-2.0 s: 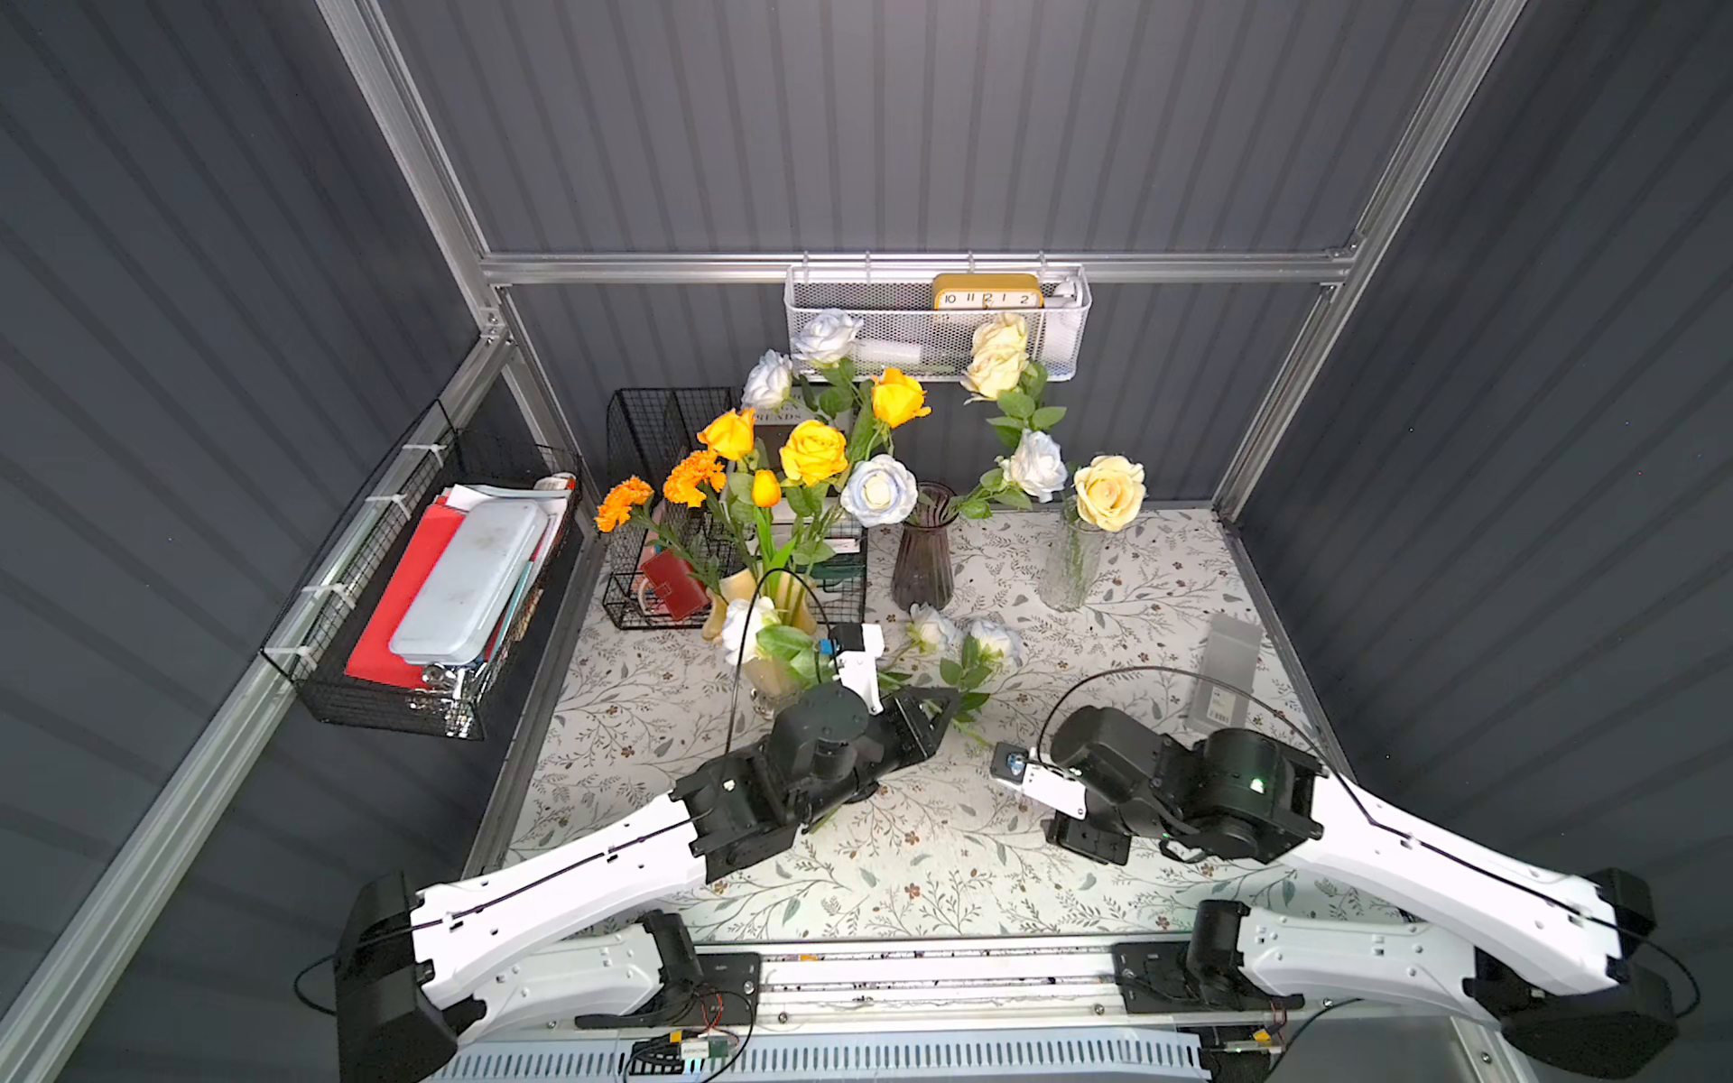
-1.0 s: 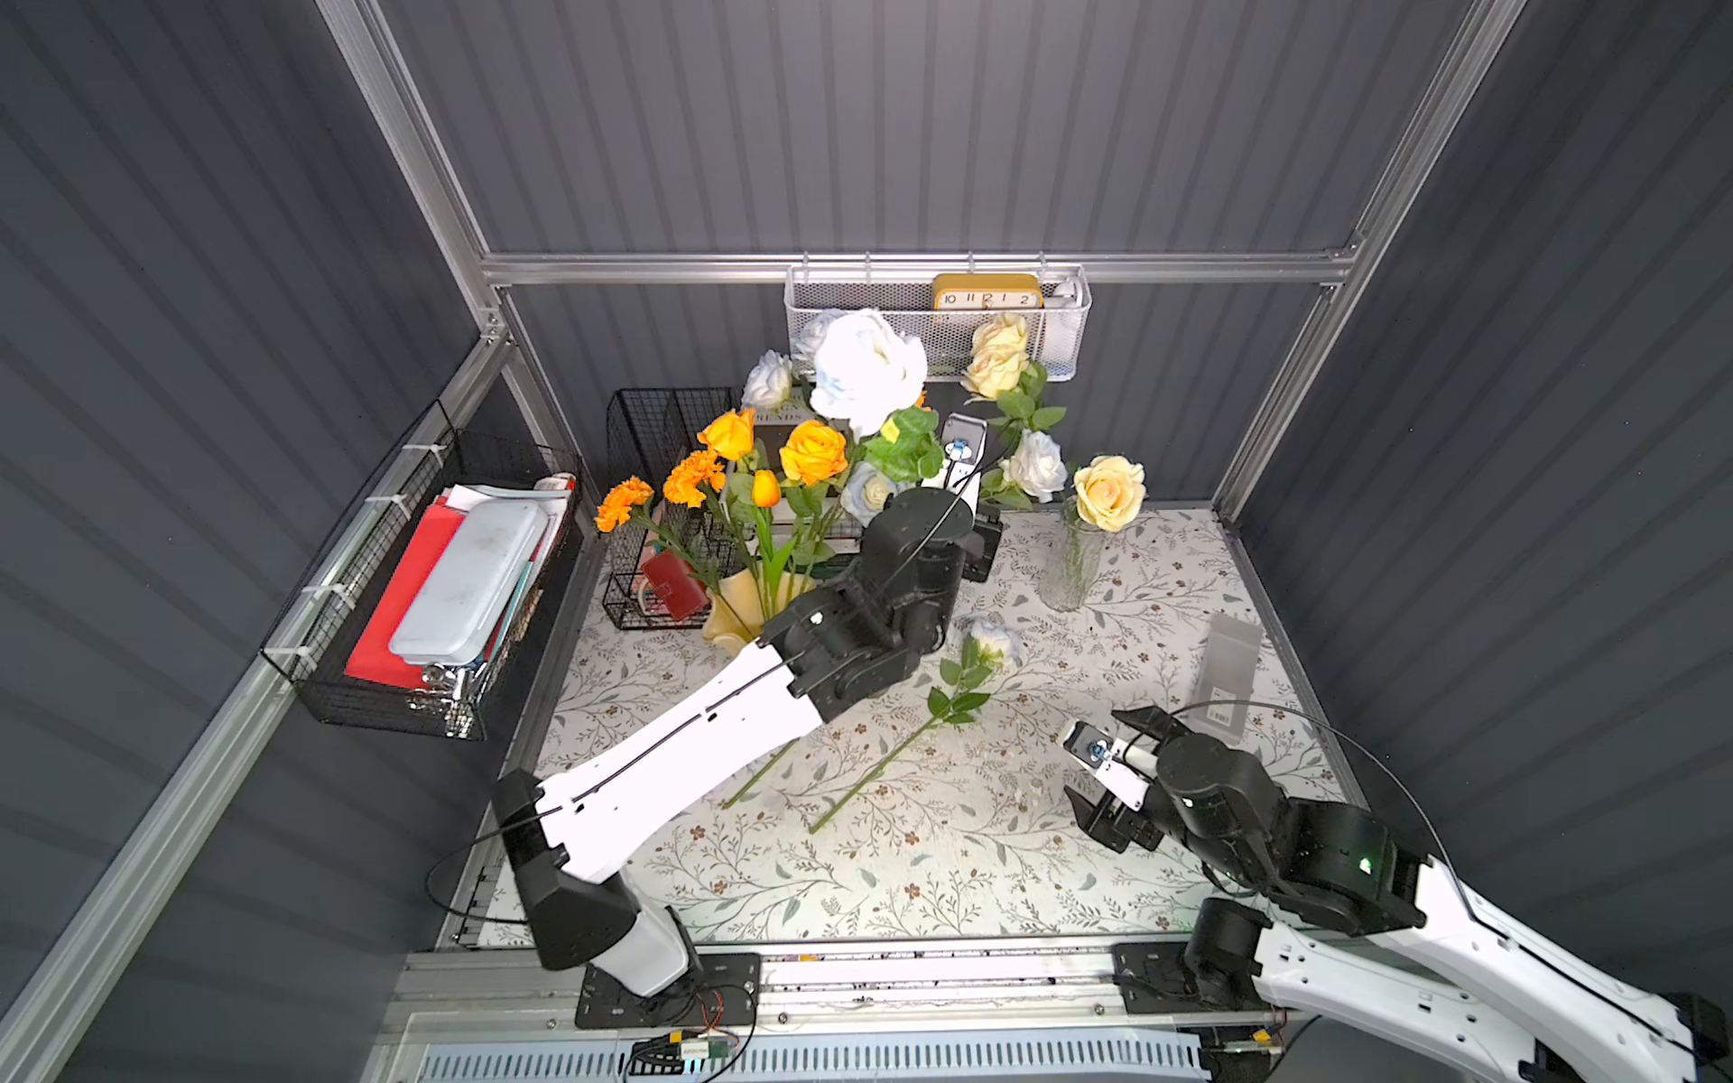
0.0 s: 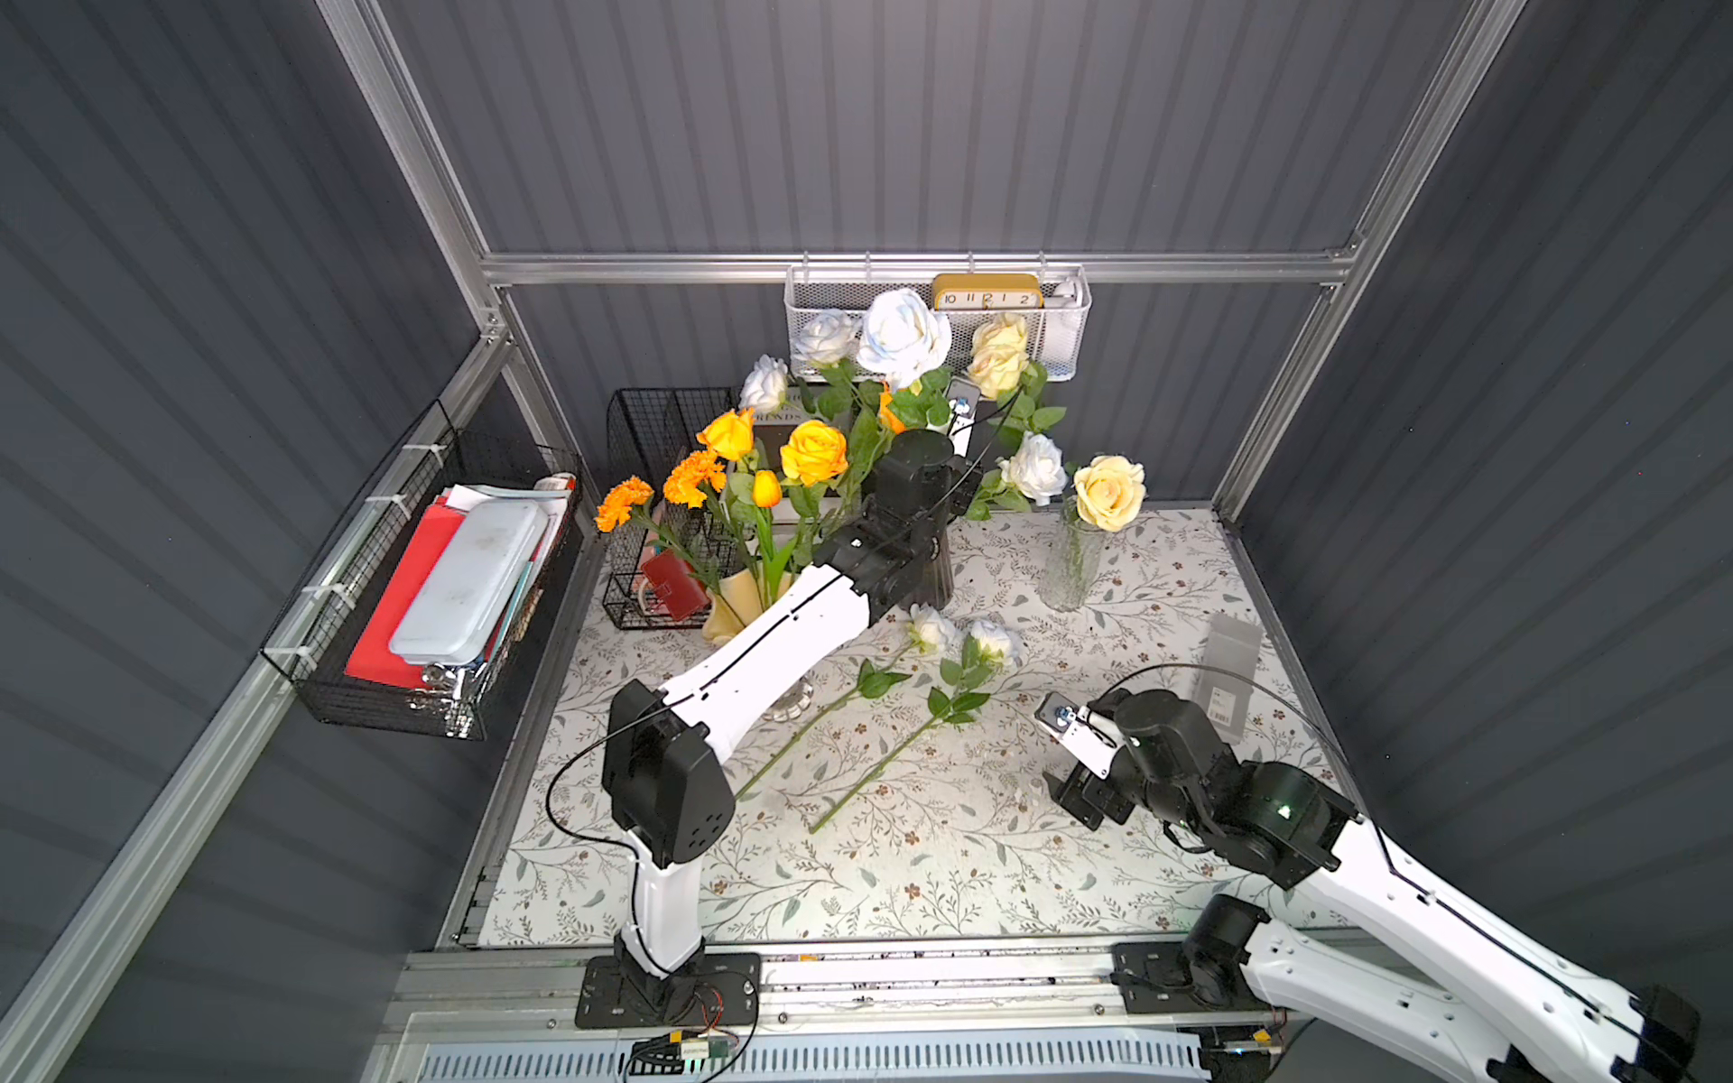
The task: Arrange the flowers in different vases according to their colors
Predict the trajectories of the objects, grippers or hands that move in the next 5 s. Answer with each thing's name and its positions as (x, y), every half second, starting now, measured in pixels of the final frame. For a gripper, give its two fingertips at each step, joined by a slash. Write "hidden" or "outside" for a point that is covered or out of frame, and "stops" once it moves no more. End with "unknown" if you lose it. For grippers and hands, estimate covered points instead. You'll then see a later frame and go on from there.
white rose: (915, 414) (904, 447) (893, 480) (885, 494) stops
white rose: (921, 720) (921, 720) (921, 720) (921, 720) (921, 720) (921, 720) (919, 719) (916, 716) (914, 713) (914, 717) (938, 664)
white rose: (845, 704) (845, 704) (845, 704) (845, 704) (845, 704) (845, 704) (844, 704) (843, 704) (842, 704) (821, 707) (806, 717)
robot's left gripper: (944, 430)/(947, 431) (902, 457)/(955, 478) (883, 466)/(951, 488) (865, 524)/(933, 539) (882, 576)/(948, 594) (908, 712)/(969, 741) (901, 744)/(957, 769) (899, 727)/(954, 748) (895, 722)/(941, 740) (912, 729)/(923, 733) (929, 718)/(929, 718)
robot's right gripper: (1048, 773)/(1087, 706) (1049, 775)/(1087, 707) (1048, 776)/(1086, 708) (1046, 779)/(1083, 710) (1047, 776)/(1086, 708) (1055, 711)/(1112, 672) stops

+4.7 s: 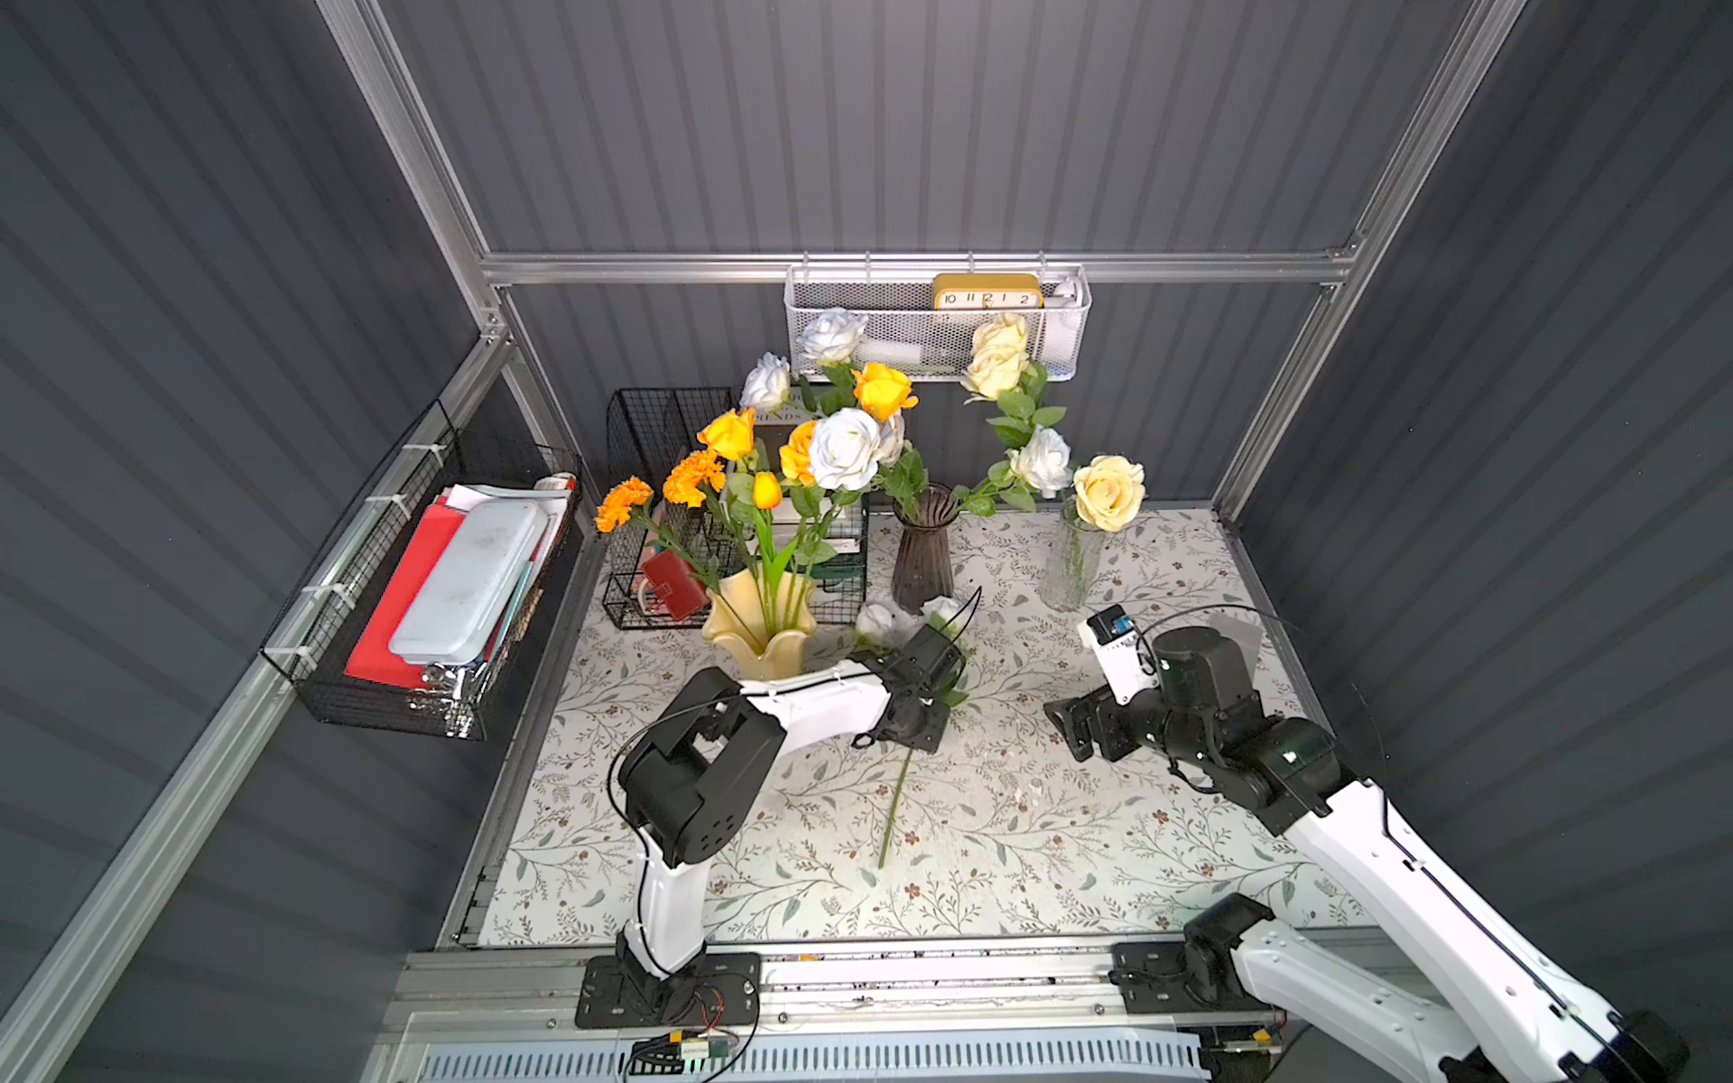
white rose: (915, 720) (952, 627) (977, 617) (982, 730) (986, 799) (986, 799) (981, 795) (978, 653) (978, 420) (972, 383) (963, 413)
robot's left gripper: (920, 730)/(920, 730) (960, 682)/(960, 682) (983, 560)/(983, 560) (1028, 548)/(1038, 558) (957, 728)/(992, 748) (961, 791)/(1000, 812) (996, 791)/(997, 791) (1025, 663)/(1026, 664) (1004, 479)/(1006, 480) (968, 391)/(969, 391) (951, 384)/(952, 385)
robot's right gripper: (1047, 708)/(1103, 674) (1056, 702)/(1115, 670) (1064, 699)/(1127, 667) (1058, 701)/(1120, 670) (1104, 681)/(1167, 681) (1097, 677)/(1157, 676) (1097, 676)/(1156, 674) stops

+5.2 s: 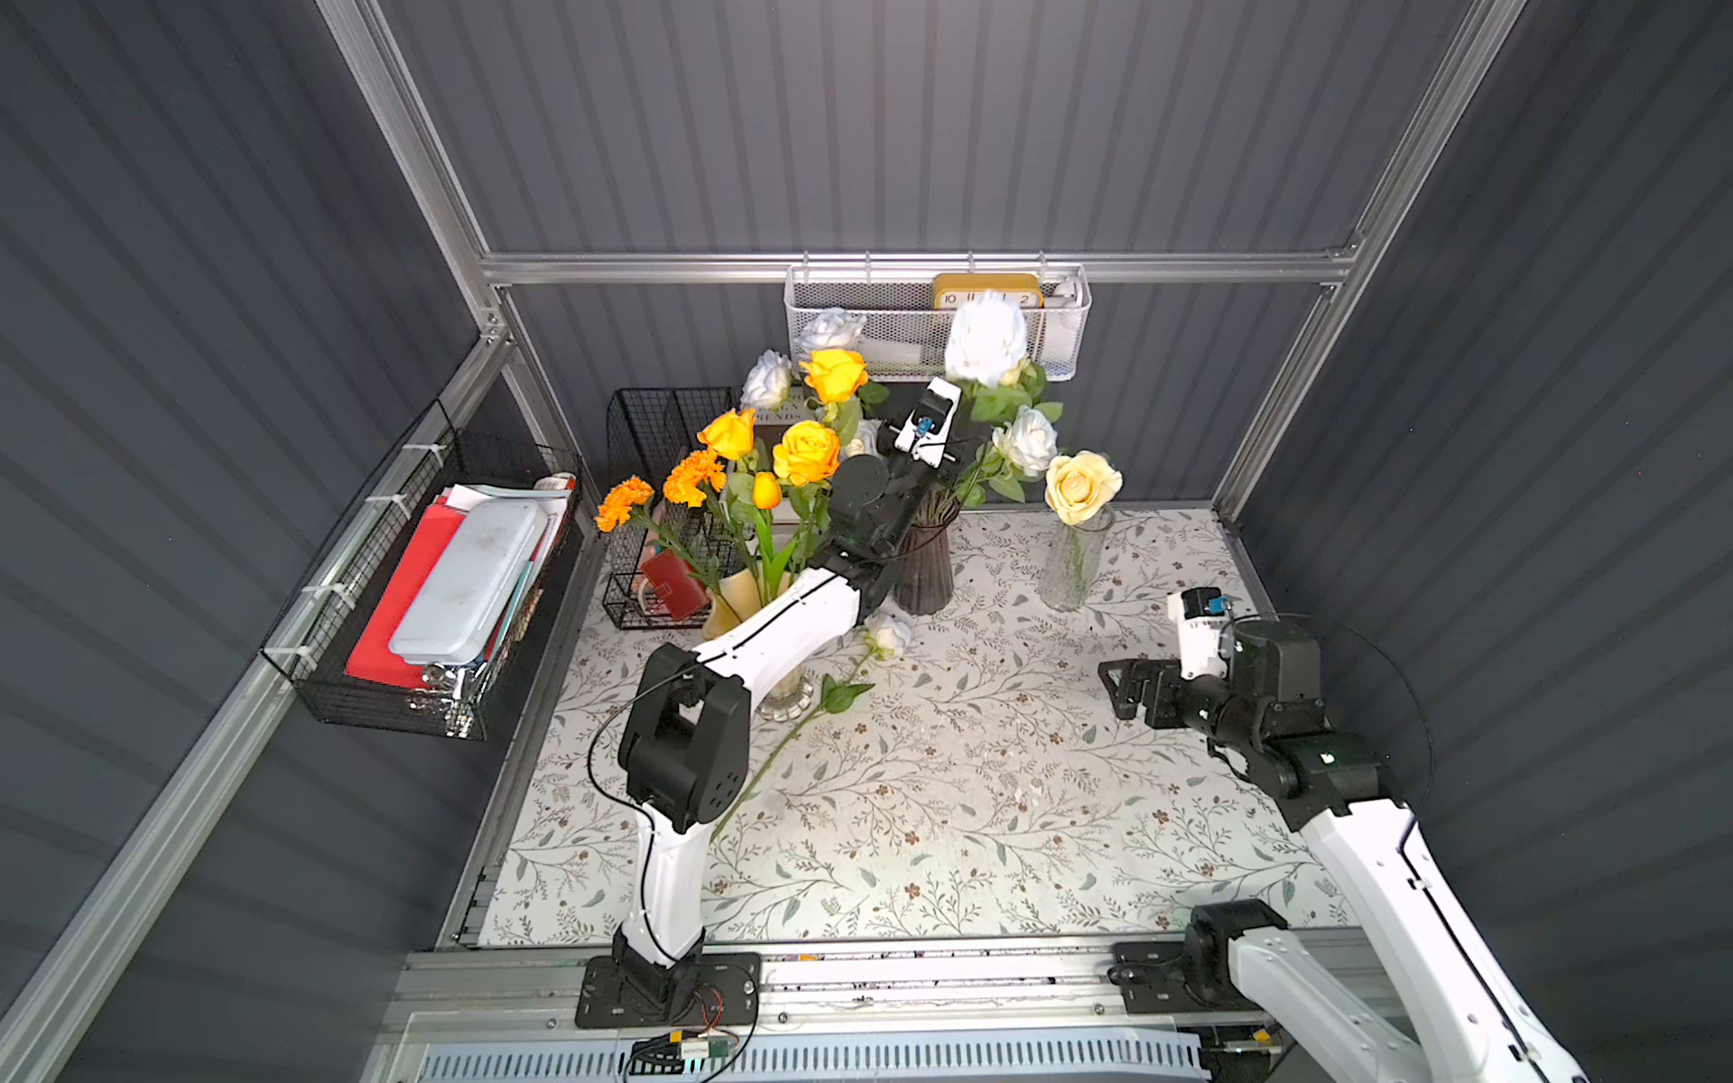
white rose: (959, 430) (961, 487) (913, 536) stops
white rose: (804, 731) (804, 731) (804, 731) (804, 731) (804, 731) (804, 731) (814, 732) (831, 733) (848, 734) (892, 724) (980, 667)
robot's left gripper: (943, 384)/(974, 401) (941, 416)/(1013, 450) (850, 533)/(924, 553) (821, 695)/(889, 696) (792, 744)/(857, 736) (783, 735)/(847, 725) (777, 741)/(839, 729) (795, 735)/(846, 724) (837, 741)/(864, 738) (883, 730)/(883, 730) (978, 660)/(978, 660)
robot's right gripper: (1101, 669)/(1163, 664) (1100, 666)/(1161, 659) (1096, 667)/(1155, 658) (1093, 669)/(1151, 660) (1089, 672)/(1145, 662) (1086, 669)/(1141, 657) (1083, 671)/(1136, 659) (1082, 671)/(1135, 659) (1081, 671)/(1134, 659) (1086, 669)/(1140, 659) (1142, 675)/(1207, 696)

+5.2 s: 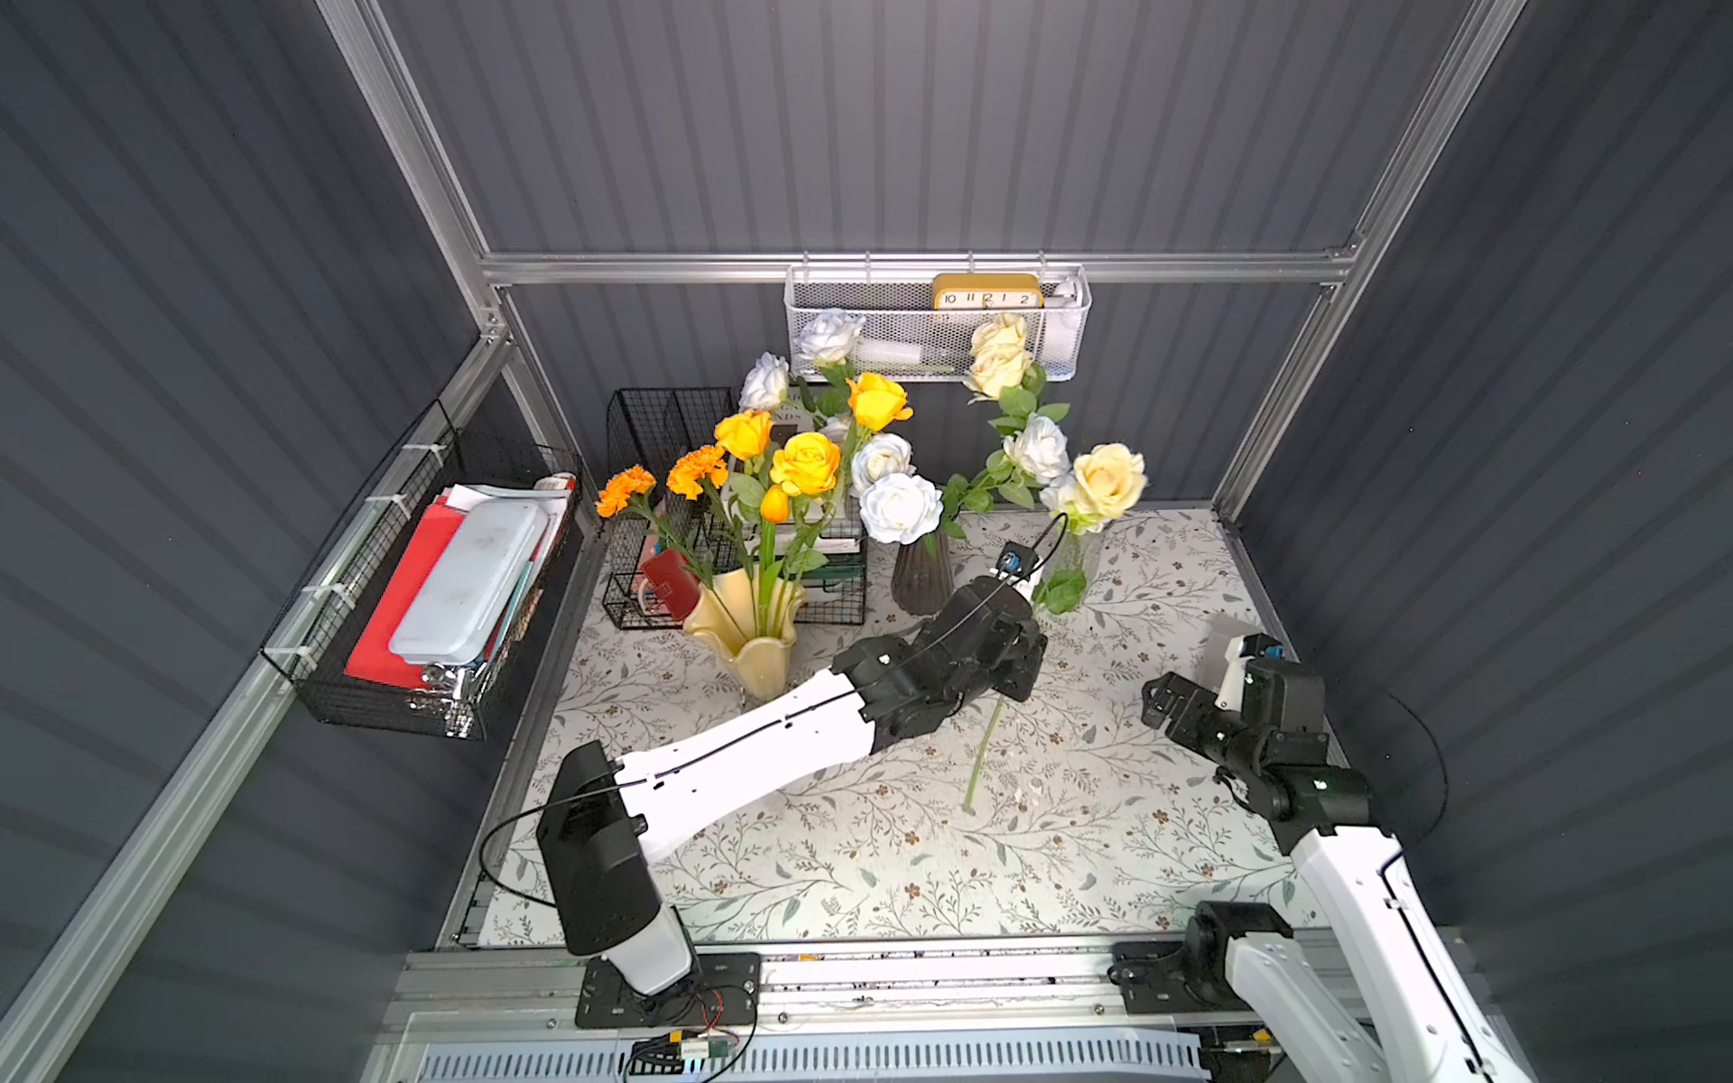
white rose: (1026, 634) (1051, 826) (1051, 826) (1051, 826) (1051, 826) (1072, 675) (1077, 521) (1017, 384) (968, 384) (959, 435) (980, 476)
robot's left gripper: (1025, 627)/(1025, 627) (1088, 630)/(1088, 630) (985, 687)/(1016, 704) (904, 632)/(936, 638) (889, 642)/(920, 647) (876, 639)/(908, 644) (863, 650)/(897, 654) (890, 696)/(921, 700) stops
robot's right gripper: (1146, 688)/(1207, 715) (1148, 678)/(1207, 706) (1039, 722)/(1084, 730) (1025, 755)/(1069, 750) (1014, 753)/(1041, 749) (1016, 672)/(1018, 672) (1107, 452)/(1108, 452) (1011, 326)/(1012, 325) (951, 322)/(953, 321) (927, 372)/(958, 358) (962, 398)/(1045, 361)

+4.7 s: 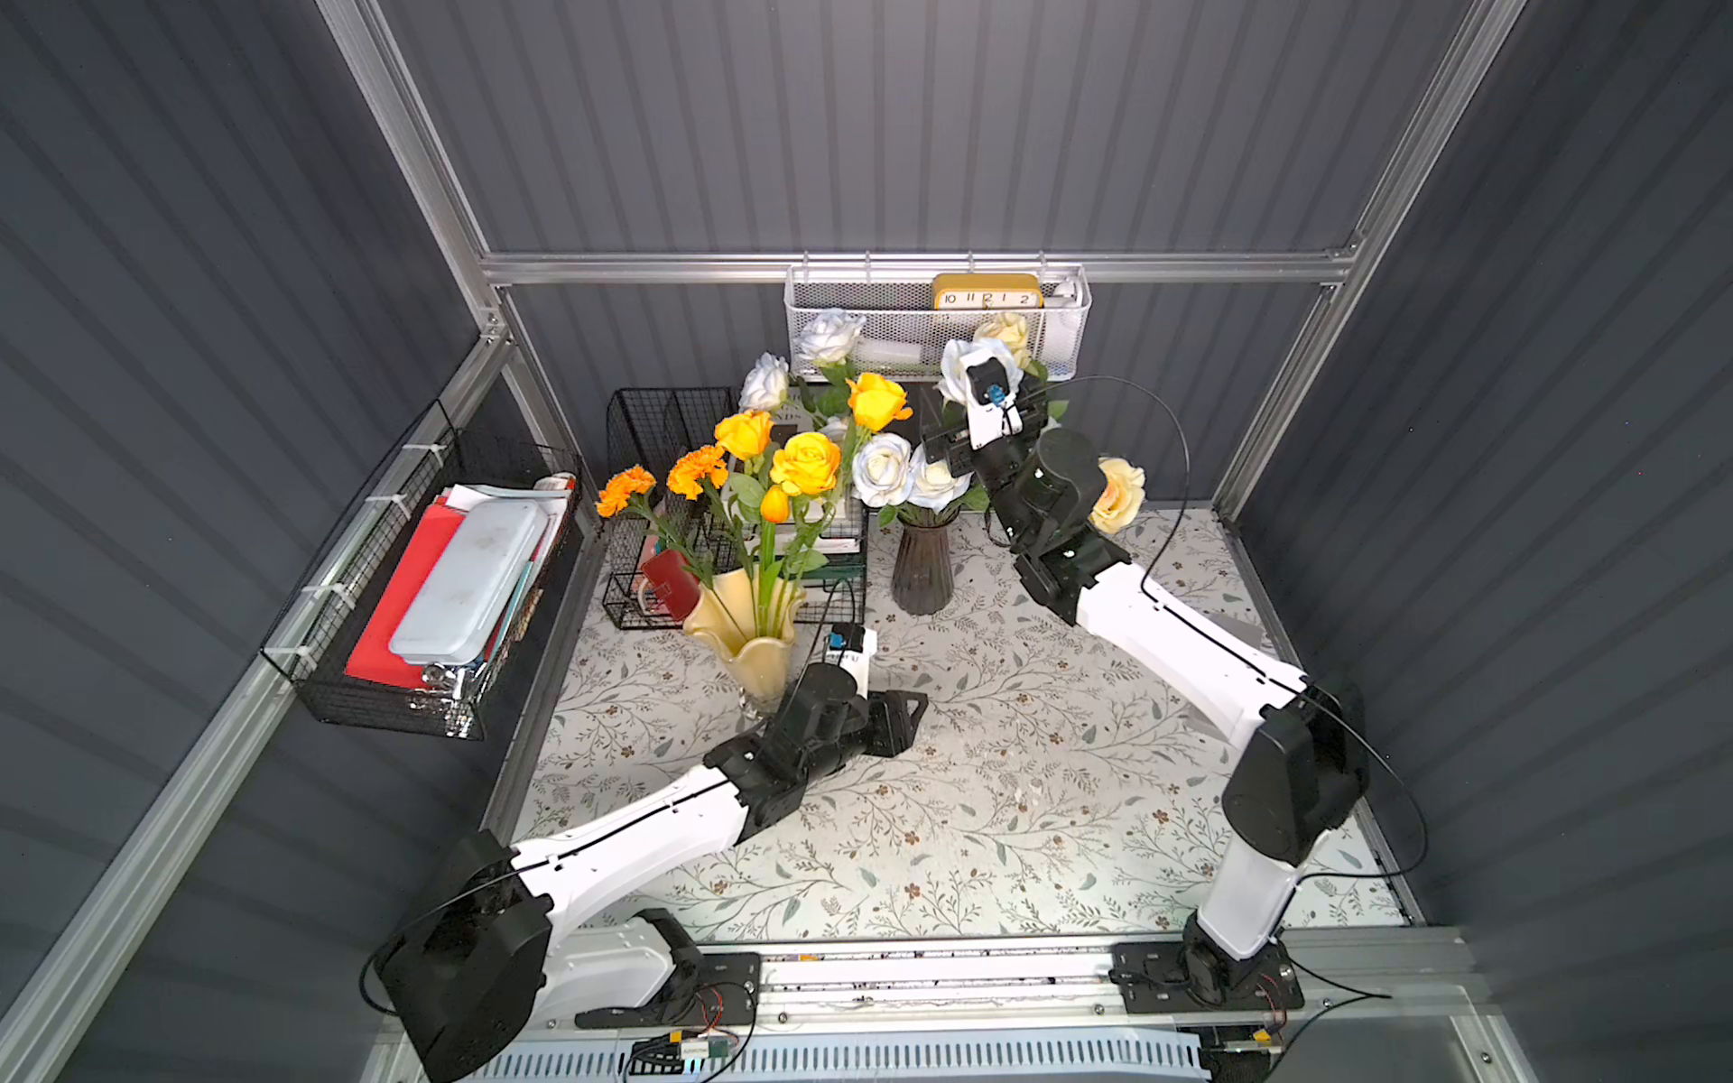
white rose: (956, 455) (996, 490) (1007, 514) (1011, 516) (1019, 509) (1032, 502) stops
robot's left gripper: (890, 696)/(923, 700) (886, 693)/(925, 696) (874, 672)/(924, 676) (866, 669)/(919, 673) (862, 670)/(916, 673) (853, 670)/(908, 672) (846, 667)/(903, 669) (800, 668)/(859, 661) (738, 664)/(800, 644) (598, 650)/(658, 603) (591, 658)/(655, 620)
robot's right gripper: (920, 392)/(995, 357) (980, 447)/(1060, 411) (1024, 533)/(1100, 500) (1021, 560)/(1093, 533) (1014, 527)/(1082, 503) (965, 560)/(1019, 538) (1014, 599)/(1068, 568) (1096, 659)/(1163, 661) (1170, 680)/(1243, 707) (1183, 680)/(1257, 706) (1165, 671)/(1236, 692)

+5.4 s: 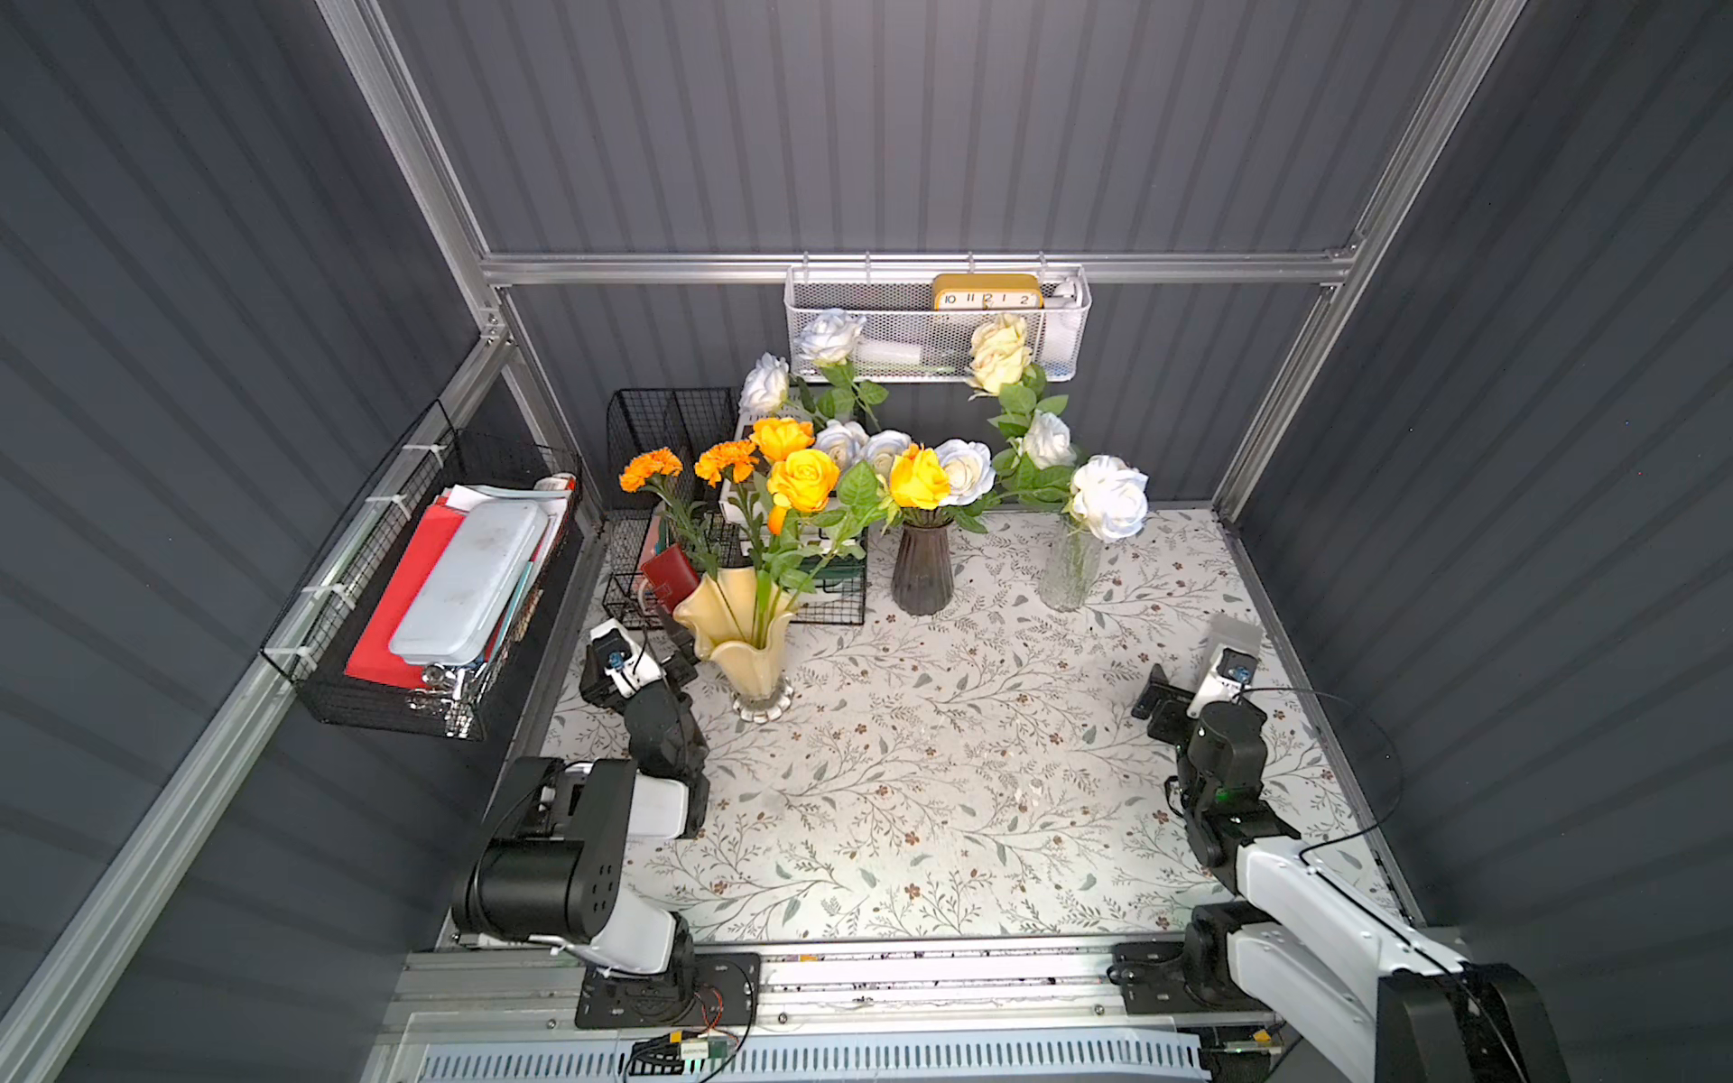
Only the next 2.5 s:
robot's right gripper: (1155, 668)/(1225, 687) (1135, 661)/(1202, 673) (1118, 657)/(1183, 665) stops

